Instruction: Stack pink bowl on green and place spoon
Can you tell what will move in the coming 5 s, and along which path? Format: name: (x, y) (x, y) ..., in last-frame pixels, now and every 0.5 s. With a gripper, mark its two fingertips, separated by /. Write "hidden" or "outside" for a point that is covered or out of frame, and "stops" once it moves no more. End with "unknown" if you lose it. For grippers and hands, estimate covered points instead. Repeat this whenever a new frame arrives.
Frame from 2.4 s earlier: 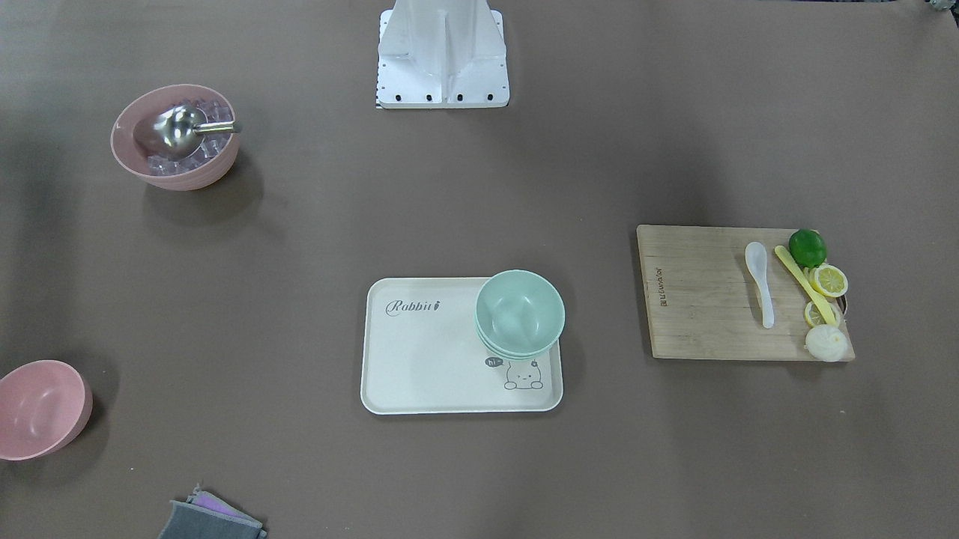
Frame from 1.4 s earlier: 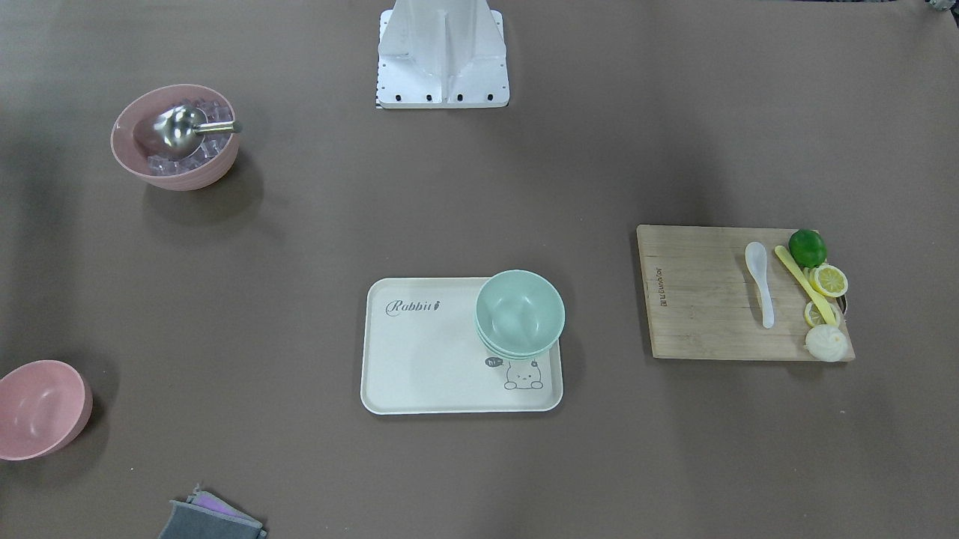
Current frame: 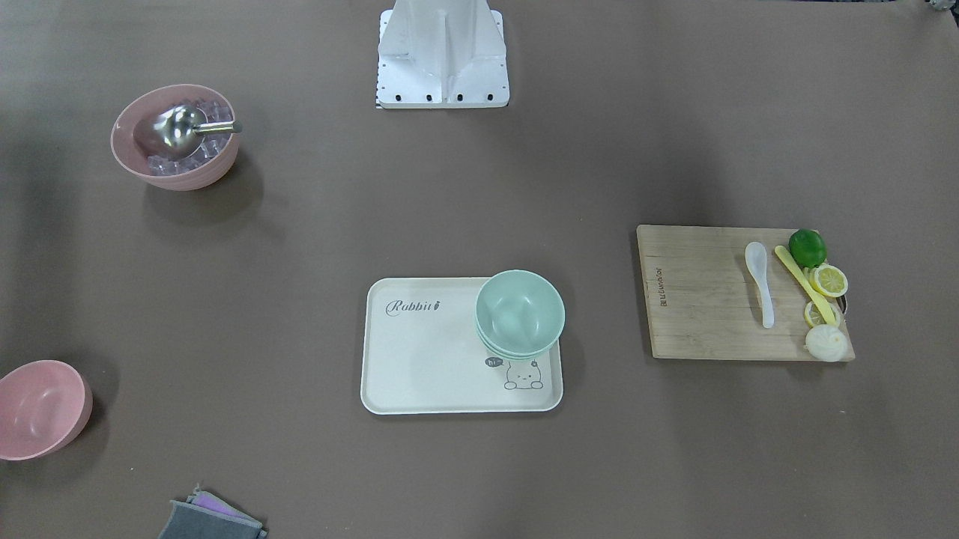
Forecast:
robot's left gripper: outside outside outside outside outside outside outside outside/(958, 274) outside/(950, 276) outside/(951, 286) outside/(952, 289)
robot's right gripper: outside outside outside outside outside outside outside outside outside (17, 398)/outside (20, 396)/outside

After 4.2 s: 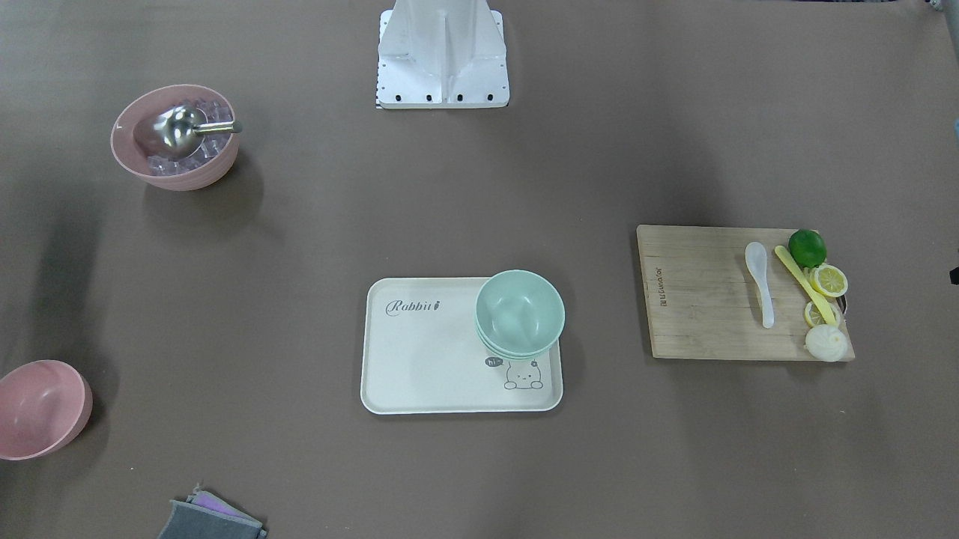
empty pink bowl: (39, 409) (39, 409) (41, 409) (60, 409) (147, 401) (228, 380) (303, 346) (349, 334) (384, 329) (388, 329) (392, 328)
robot's left gripper: outside/(950, 280) outside/(952, 288) outside/(952, 289) outside/(952, 289) outside/(952, 289) outside/(904, 309) (839, 317)/(786, 313) (786, 306)/(743, 302) (778, 300)/(749, 297) (762, 297)/(753, 297) (758, 295)/(749, 294)
robot's right gripper: outside (21, 397)/outside (18, 396)/outside (5, 402)/(0, 401) (74, 410)/(72, 409) (205, 357)/(203, 356) (270, 332)/(268, 331) (324, 324)/(322, 323) (345, 321)/(343, 320) stops

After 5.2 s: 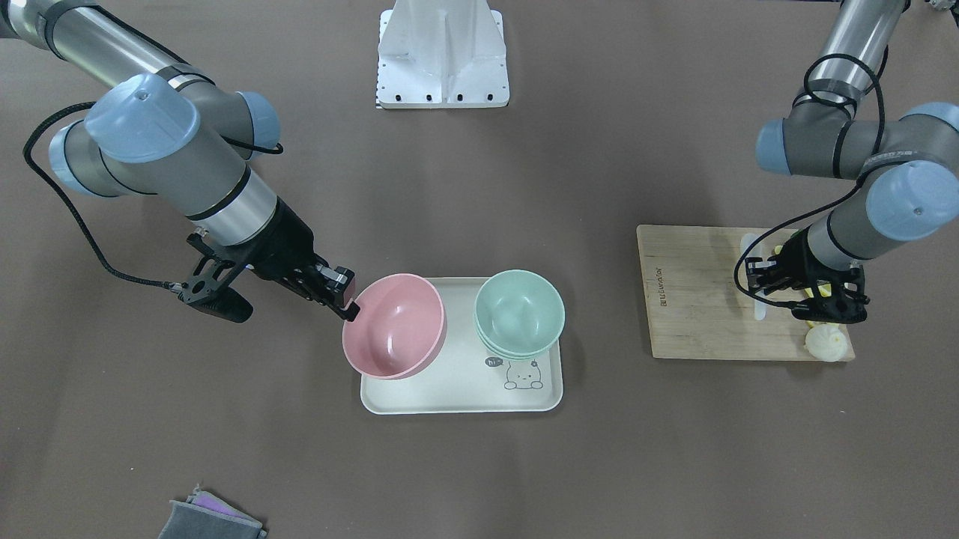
empty pink bowl: (394, 326) (436, 314) (468, 307) (497, 300) (518, 297) (520, 303) stops
white spoon: (755, 274) (750, 258) (750, 257) (751, 258) (752, 259) (751, 260) (745, 261) (657, 267) (589, 282) (554, 312) (523, 338)
robot's left gripper: (757, 290)/(747, 289) (752, 273)/(742, 272) (757, 275)/(746, 274) (757, 276)/(747, 275) (757, 276)/(747, 275) (758, 277)/(747, 276) (753, 279)/(742, 278) (674, 287)/(664, 285) (580, 309)/(569, 306) (539, 324)/(528, 321) (539, 318)/(515, 312)
robot's right gripper: (355, 319)/(353, 318) (390, 313)/(388, 313) (462, 285)/(459, 285) (477, 287)/(475, 287) (477, 294)/(475, 294) (480, 297)/(477, 297) (484, 310)/(449, 306) (418, 341)/(366, 333) (298, 363)/(245, 359) (219, 370)/(166, 368) (198, 374)/(145, 371)

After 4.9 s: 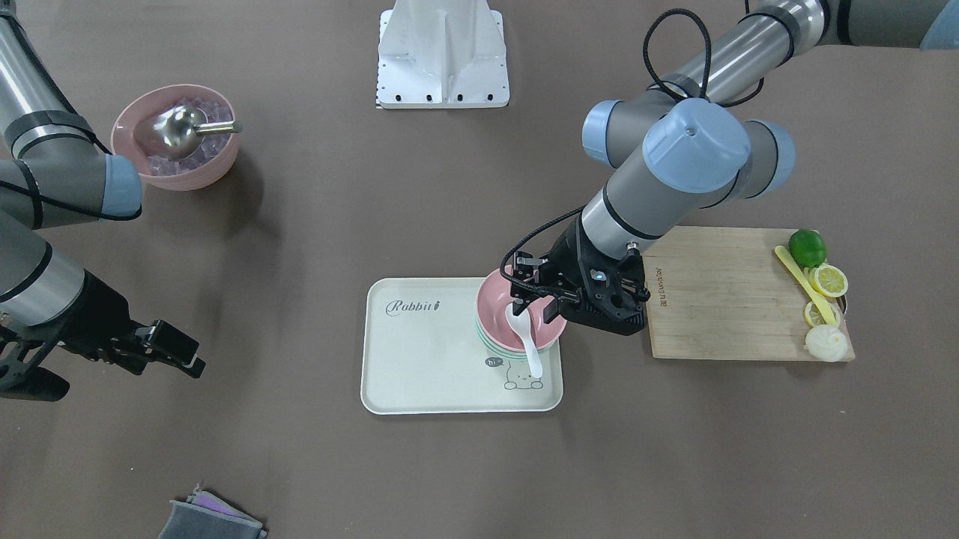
robot's left gripper: (537, 319)/(515, 313) (625, 312)/(566, 298) (828, 334)/(758, 326) outside/(920, 323) outside outside outside outside outside stops
robot's right gripper: (200, 373)/(147, 371) (137, 385)/(76, 384) (12, 363)/outside outside outside outside outside outside stops

